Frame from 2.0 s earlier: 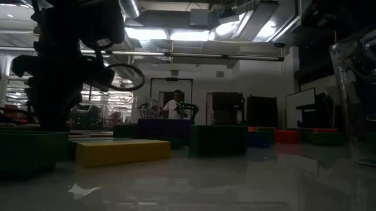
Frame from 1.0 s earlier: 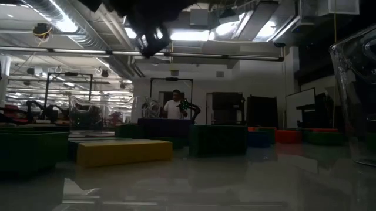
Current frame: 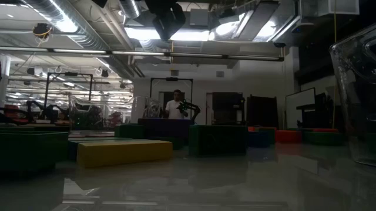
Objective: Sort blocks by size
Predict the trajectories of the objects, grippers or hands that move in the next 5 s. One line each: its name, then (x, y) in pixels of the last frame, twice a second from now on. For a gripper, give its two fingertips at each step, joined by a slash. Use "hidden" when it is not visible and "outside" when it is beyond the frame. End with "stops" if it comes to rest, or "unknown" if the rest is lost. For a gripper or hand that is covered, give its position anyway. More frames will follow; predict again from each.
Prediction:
small green block: hidden hidden hidden hidden hidden hidden hidden hidden hidden (109, 90) (131, 86)
robot's left gripper: outside outside outside (144, 57)/(132, 25) (70, 86)/(51, 58) (28, 101)/outside (36, 103)/(2, 95) (25, 131)/outside (27, 144)/(1, 147) (97, 105)/(89, 103) (135, 87)/(135, 88)
robot's right gripper: outside outside outside outside outside outside outside outside outside (314, 14)/(294, 26) (292, 89)/(284, 91)

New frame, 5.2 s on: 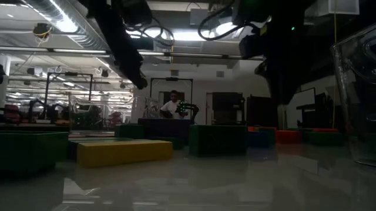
small green block: (142, 84) (137, 92) (136, 96) (137, 97) (137, 97) (137, 97) (137, 97) (137, 97) (138, 90) (140, 79) (118, 67)
small green block: (266, 137) (266, 137) (266, 137) (264, 137) (266, 137) (266, 137) (266, 137) (266, 137) (262, 131) (256, 121) (192, 88)
robot's left gripper: (139, 86)/(141, 88) (134, 94)/(138, 97) (133, 97)/(138, 101) (135, 98)/(139, 101) (135, 98)/(139, 101) (135, 98)/(139, 101) (135, 98)/(139, 101) (135, 98)/(139, 101) (135, 98)/(139, 101) (137, 84)/(141, 86) (115, 67)/(118, 65)
robot's right gripper: (285, 101)/(277, 102) (272, 108)/(265, 109) (270, 124)/(263, 123) (269, 131)/(262, 128) (266, 119)/(259, 117) (269, 126)/(264, 125) (269, 124)/(264, 124) (266, 122)/(262, 123) (266, 134)/(262, 134) (259, 122)/(256, 123) (167, 57)/(168, 59)

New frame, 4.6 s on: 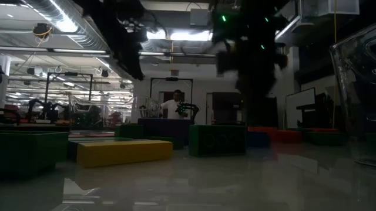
small green block: (140, 76) (112, 65) (88, 57) (57, 61) hidden hidden hidden hidden hidden hidden hidden
small green block: (254, 119) (176, 80) (143, 83) (139, 86) hidden hidden hidden hidden hidden hidden hidden
small red block: hidden hidden hidden hidden hidden hidden hidden (39, 122) (117, 75) (116, 74) (114, 95)
robot's left gripper: (137, 78)/(140, 79) (109, 66)/(111, 62) (94, 58)/(94, 49) (56, 62)/(43, 43) (9, 96)/outside outside outside (47, 129)/(31, 129) (123, 77)/(120, 79) (115, 75)/(117, 79) (112, 96)/(116, 100)
robot's right gripper: (250, 111)/(247, 113) (154, 51)/(157, 53) (140, 81)/(145, 81) (135, 82)/(142, 83) (142, 65)/(149, 68) (169, 26)/(173, 34) outside/(199, 6) (231, 9)/(222, 28) (252, 67)/(235, 78) (247, 96)/(230, 104) (240, 99)/(222, 108)

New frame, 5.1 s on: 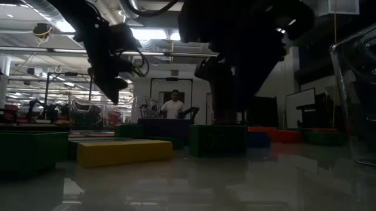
small red block: (114, 99) (110, 110) (106, 121) (104, 127) stops
large dark green brick: (217, 141) (222, 125) (227, 109) (246, 56) hidden hidden hidden hidden hidden hidden hidden
robot's left gripper: (111, 98)/(116, 104) (116, 101)/(121, 105) (126, 94)/(130, 96) (131, 63)/(129, 54) (109, 42)/(98, 26) (55, 16)/outside outside outside outside outside (42, 55)/outside
robot's right gripper: (241, 102)/(221, 110) (230, 116)/(210, 121) (226, 130)/(219, 131) (252, 38)/(243, 46) outside outside outside outside outside outside outside

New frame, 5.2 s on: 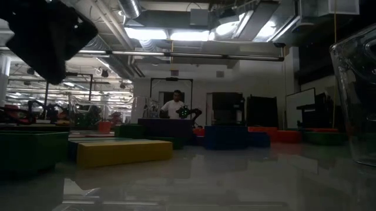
large green brick: (31, 152) (31, 152) (34, 153) (43, 151) (111, 90) (226, 9) hidden hidden hidden hidden hidden
robot's left gripper: (61, 79)/(0, 61) (55, 101)/(5, 91) (46, 138)/outside (33, 160)/outside (131, 88)/(120, 80) outside outside outside outside outside outside

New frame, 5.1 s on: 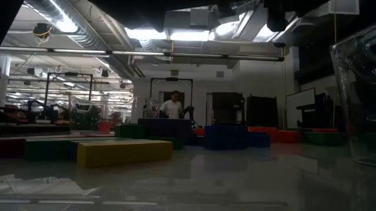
large purple block: (165, 131) (165, 131) (165, 131) (165, 131) (168, 131) (173, 129) (221, 67) (282, 29) hidden hidden hidden
large blue brick: (226, 137) (226, 137) (226, 137) (226, 137) (226, 137) (226, 137) (232, 137) (236, 137) stops
robot's left gripper: outside outside (209, 47)/(204, 36) (176, 111)/(170, 113) (171, 125)/(165, 127) (170, 125)/(169, 126) (210, 87)/(210, 86) outside outside outside outside
robot's right gripper: outside outside outside outside outside outside (312, 10)/(293, 15) (305, 35)/(292, 39) (305, 42)/(291, 48) (299, 22)/(279, 37) (263, 77)/(242, 81)

